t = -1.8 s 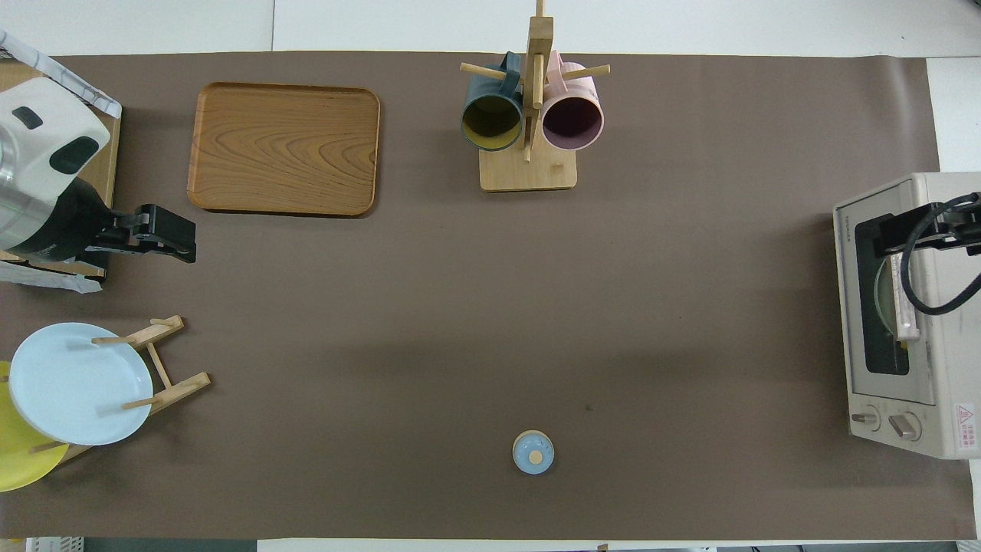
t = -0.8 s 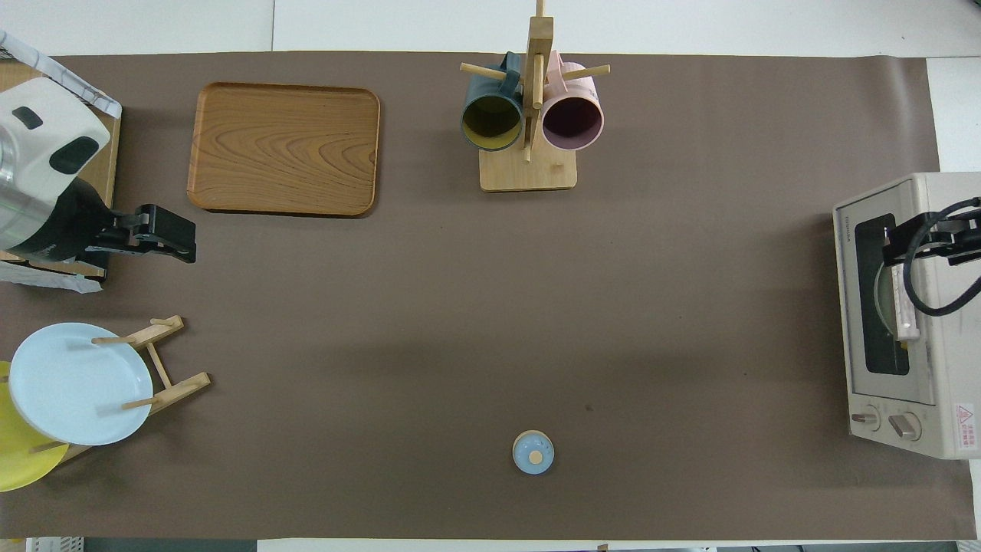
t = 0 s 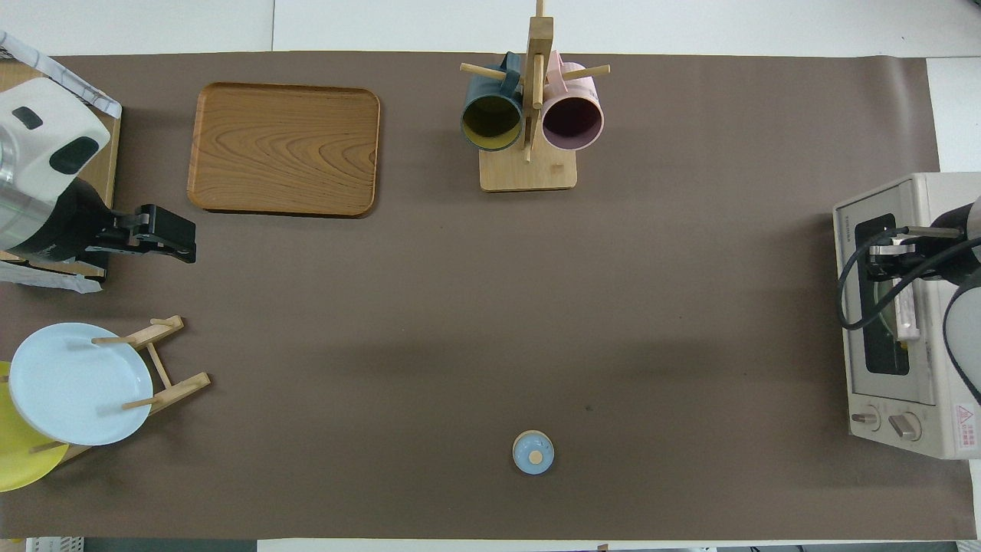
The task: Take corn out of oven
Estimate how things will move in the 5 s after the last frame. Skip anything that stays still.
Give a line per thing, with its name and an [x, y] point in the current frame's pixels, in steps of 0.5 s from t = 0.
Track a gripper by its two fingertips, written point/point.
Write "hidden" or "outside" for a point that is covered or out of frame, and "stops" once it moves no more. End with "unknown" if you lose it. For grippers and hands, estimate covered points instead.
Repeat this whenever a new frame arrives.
toaster oven door with glass window: [884, 291] [884, 291] [884, 291] [884, 291] [841, 295] [806, 298] [798, 300] stops
pale green plate: [917, 299] [917, 299] [917, 299] [917, 299] hidden hidden hidden [892, 299] [892, 299] hidden [874, 293]
robot's right gripper: [875, 271]/[875, 270] [905, 287]/[904, 286] [914, 295]/[914, 295] [912, 296]/[911, 296] [803, 276]/[802, 276] [752, 272]/[751, 272] [733, 275]/[733, 275] [735, 254]/[717, 252] [801, 270]/[778, 266] [815, 294]/[794, 290] [821, 299]/[802, 296]

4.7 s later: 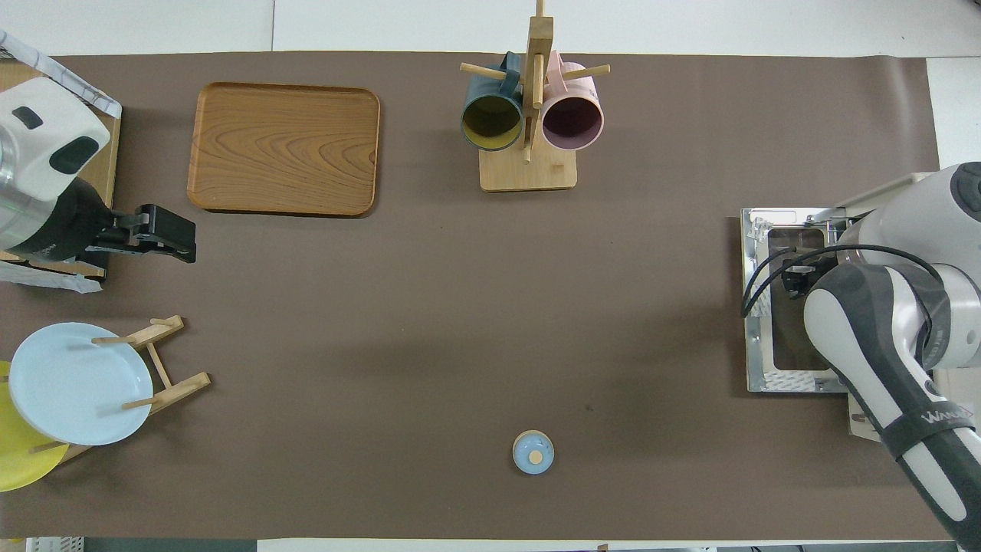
pale green plate: hidden [873, 293] [865, 290] [858, 288] [851, 285] hidden [539, 316] stops
robot's left gripper: [178, 247]/[94, 254] [178, 247]/[94, 254] [178, 247]/[94, 254] [178, 247]/[94, 254] [178, 247]/[94, 254] [178, 247]/[94, 254] [178, 247]/[94, 254] [178, 247]/[94, 254] [182, 245]/[98, 251] [294, 250]/[218, 247] [470, 287]/[407, 272]
robot's right gripper: [813, 297]/[795, 294] [826, 300]/[808, 297] [822, 301]/[806, 299] [814, 306]/[804, 305] [785, 288]/[782, 288] [596, 270]/[594, 270] [485, 308]/[484, 308] [500, 284]/[479, 279] [610, 255]/[606, 255] [704, 275]/[704, 275] [726, 296]/[726, 295]

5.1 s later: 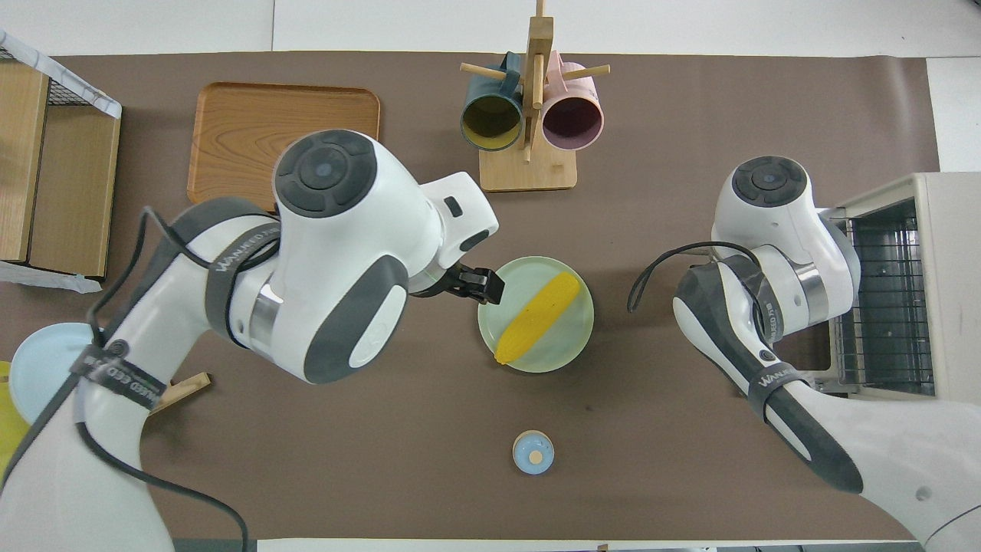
toaster oven door with glass window: [795, 301] [796, 300] [818, 298] [884, 291] stops
yellow corn cob: [538, 317] [541, 320] [541, 320] [541, 320] [541, 320] [541, 320] hidden [447, 253] [252, 159] [254, 120] [252, 112]
robot's left gripper: [495, 292]/[433, 276] [546, 307]/[491, 289] [552, 316]/[500, 296] [552, 323]/[501, 300] [555, 328]/[505, 305] [554, 330]/[508, 309] [546, 319]/[517, 308] [446, 244]/[412, 240] [259, 160]/[225, 165] [265, 120]/[235, 125] [262, 112]/[233, 118]
robot's right gripper: [728, 297]/[728, 297] [740, 297]/[739, 297] [807, 293]/[806, 293] [913, 302]/[913, 302] [919, 278]/[916, 277] [913, 271]/[857, 267] [942, 254]/[859, 247] [941, 262]/[857, 256] stops

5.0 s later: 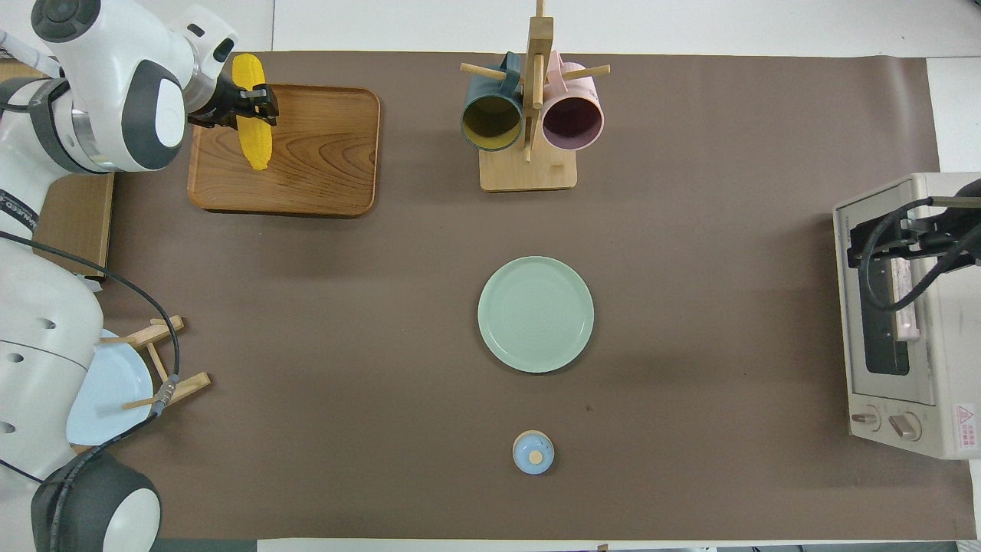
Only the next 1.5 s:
yellow corn cob: [251, 112] [267, 133] stops
robot's left gripper: [263, 112]/[233, 118] [278, 120]/[233, 126] [259, 113]/[203, 120] [171, 158]/[92, 166]

